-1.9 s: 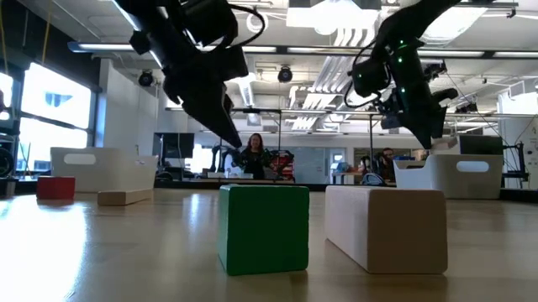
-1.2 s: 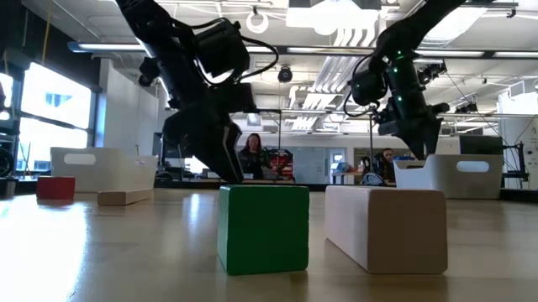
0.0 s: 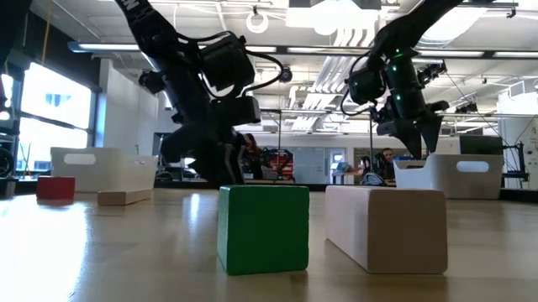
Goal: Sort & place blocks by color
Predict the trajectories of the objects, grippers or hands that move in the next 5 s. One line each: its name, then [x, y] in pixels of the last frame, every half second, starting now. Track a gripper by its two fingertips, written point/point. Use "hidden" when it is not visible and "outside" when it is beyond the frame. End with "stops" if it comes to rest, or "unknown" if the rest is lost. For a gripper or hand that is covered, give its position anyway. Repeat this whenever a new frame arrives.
flat green block: hidden hidden [208, 138] [171, 110] hidden hidden hidden hidden hidden hidden hidden
robot's left gripper: [242, 197]/[237, 200] [235, 190]/[231, 193] [209, 136]/[205, 136] [137, 102]/[130, 99] [62, 81]/[47, 71] outside outside outside outside outside outside
robot's right gripper: [421, 159]/[434, 152] [434, 152]/[442, 144] [438, 144]/[444, 135] [432, 144]/[438, 135] [426, 145]/[432, 136] [419, 146]/[425, 137] [403, 148]/[411, 142] [337, 126]/[347, 124] [302, 111]/[310, 111] [286, 100]/[296, 102] [285, 101]/[297, 104]

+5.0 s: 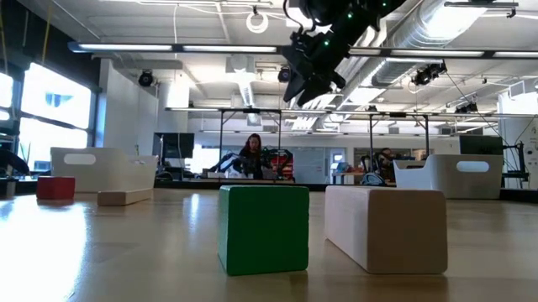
robot's left gripper: outside [113, 39]/[115, 34] [124, 49]/[134, 52] [180, 40]/[186, 37] [196, 62]/[204, 60] [198, 95]/[204, 92] [197, 102]/[204, 99] [201, 99]/[207, 95] [205, 95]/[212, 92] [205, 95]/[212, 91] [209, 92]/[216, 87]
robot's right gripper: [285, 101]/[297, 104] [288, 112]/[302, 116] [273, 132]/[287, 135] [264, 129]/[278, 133] [256, 141]/[270, 145] [253, 153]/[268, 158] [253, 172]/[269, 176] [255, 173]/[270, 175] [254, 158]/[269, 161] [259, 184]/[275, 185] [261, 198]/[277, 198]

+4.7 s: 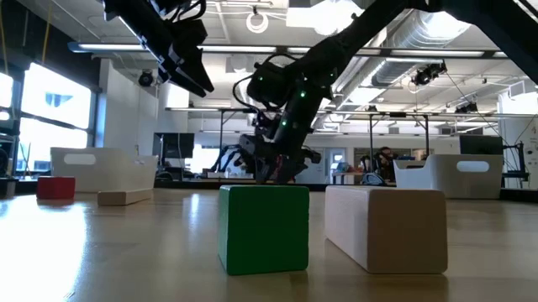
flat red block: hidden hidden hidden hidden [259, 154] [250, 121] [235, 87] [226, 62] [226, 58] [224, 65] [215, 83]
robot's left gripper: [205, 95]/[212, 91] [214, 86]/[222, 82] [215, 85]/[223, 80] [216, 84]/[226, 76] [219, 84]/[229, 71] [222, 81]/[230, 65] [222, 76]/[229, 54] [223, 70]/[229, 46] [224, 64]/[227, 49] [229, 61]/[230, 57] [213, 86]/[214, 84]
robot's right gripper: [259, 189]/[275, 189] [266, 199]/[275, 199] [268, 200]/[275, 200] [271, 184]/[277, 183] [269, 160]/[273, 159] [262, 124]/[267, 123] [250, 88]/[253, 87] [239, 70]/[243, 68] [239, 67]/[243, 65] [242, 69]/[246, 66] [276, 91]/[283, 81]

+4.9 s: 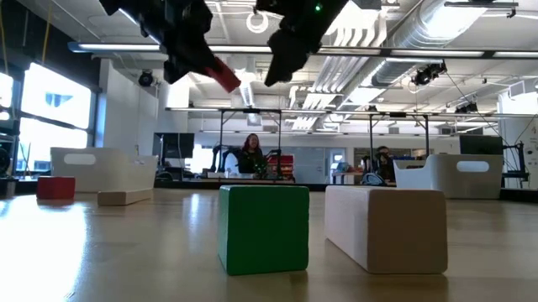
flat red block: [221, 74] [181, 108] [145, 126] [124, 144] hidden hidden hidden hidden hidden hidden hidden
robot's left gripper: [219, 77]/[220, 73] [180, 110]/[182, 109] [140, 120]/[143, 121] [121, 140]/[123, 142] [113, 142]/[117, 146] [111, 139]/[118, 146] [136, 118]/[144, 122] [140, 114]/[147, 116] [140, 114]/[147, 116] [143, 114]/[150, 116] [204, 96]/[214, 89]
robot's right gripper: [267, 85]/[275, 76] [289, 100]/[298, 91] [300, 105]/[308, 96] [302, 107]/[310, 98] [324, 116]/[333, 107] [359, 125]/[367, 118] [417, 132]/[416, 125] [525, 150]/[509, 137] outside outside outside

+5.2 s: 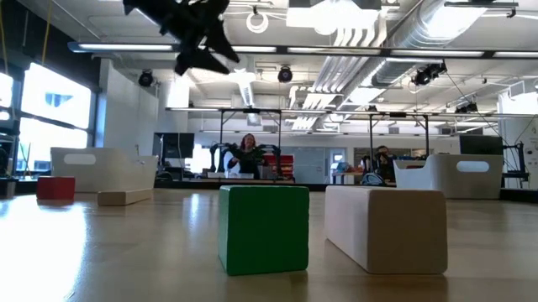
flat green block: hidden hidden hidden hidden hidden [388, 175] [318, 126] [287, 88] [282, 72] [275, 65] [269, 58]
robot's left gripper: [230, 73]/[238, 63] [245, 44]/[252, 32] [248, 31]/[255, 18] [260, 48]/[266, 35] [262, 62]/[269, 48] [260, 66]/[266, 50] [251, 75]/[258, 58] [254, 73]/[263, 57] [261, 65]/[270, 47] [264, 62]/[272, 44] [263, 64]/[270, 49]
robot's right gripper: outside outside outside outside outside [414, 195]/[414, 193] [317, 144]/[318, 142] [296, 101]/[297, 98] [295, 84]/[295, 80] [286, 78]/[287, 74] [275, 69]/[276, 65]

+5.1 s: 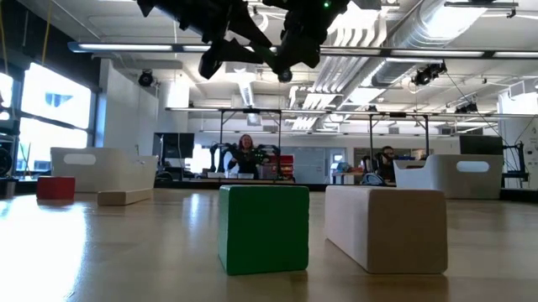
flat green block: [267, 56] [259, 68] [252, 80] hidden hidden hidden hidden hidden hidden hidden hidden
robot's left gripper: [263, 62]/[270, 50] [264, 61]/[267, 57] [252, 77]/[254, 74] [202, 65]/[202, 62] [76, 52]/[75, 47] outside outside outside [10, 55]/outside [114, 68]/[103, 65] [161, 63]/[169, 50]
robot's right gripper: [274, 69]/[275, 66] [275, 69]/[276, 65] [274, 70]/[278, 60] [276, 71]/[281, 60] [280, 74]/[285, 64] [281, 76]/[287, 66] [281, 76]/[287, 66] [281, 76]/[287, 66] [280, 78]/[286, 70] stops

